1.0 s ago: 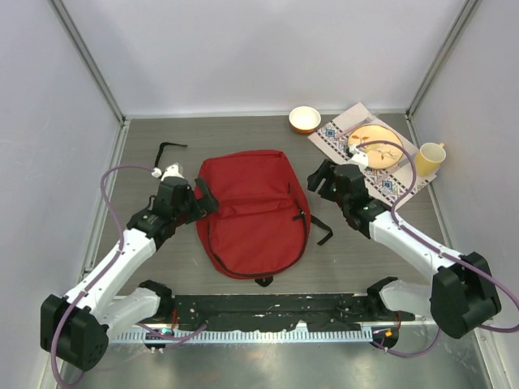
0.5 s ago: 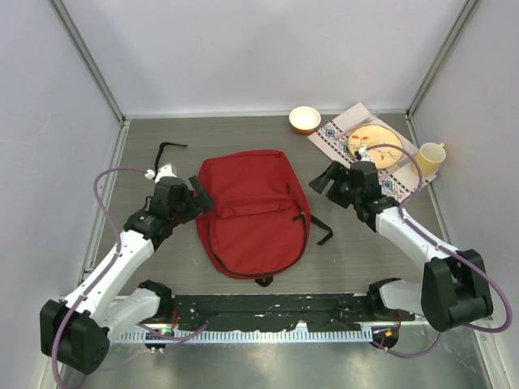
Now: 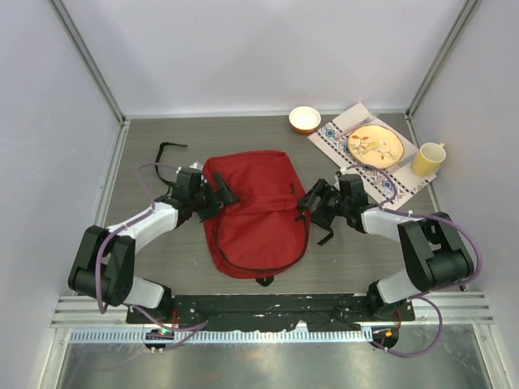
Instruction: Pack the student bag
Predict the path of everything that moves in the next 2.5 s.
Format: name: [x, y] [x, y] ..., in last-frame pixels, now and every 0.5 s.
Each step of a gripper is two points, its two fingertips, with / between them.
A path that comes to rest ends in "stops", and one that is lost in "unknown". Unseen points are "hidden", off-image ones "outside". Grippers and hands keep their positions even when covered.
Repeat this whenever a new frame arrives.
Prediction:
robot's left gripper: [219, 212]/[239, 200] [228, 192]/[249, 182] [176, 202]/[201, 188] [166, 208]/[191, 194] [161, 209]/[186, 195] [159, 209]/[185, 194]
robot's right gripper: [294, 205]/[306, 216] [308, 192]/[324, 202] [348, 182]/[372, 192] [355, 195]/[381, 203] [355, 184]/[382, 190] [363, 187]/[389, 195]

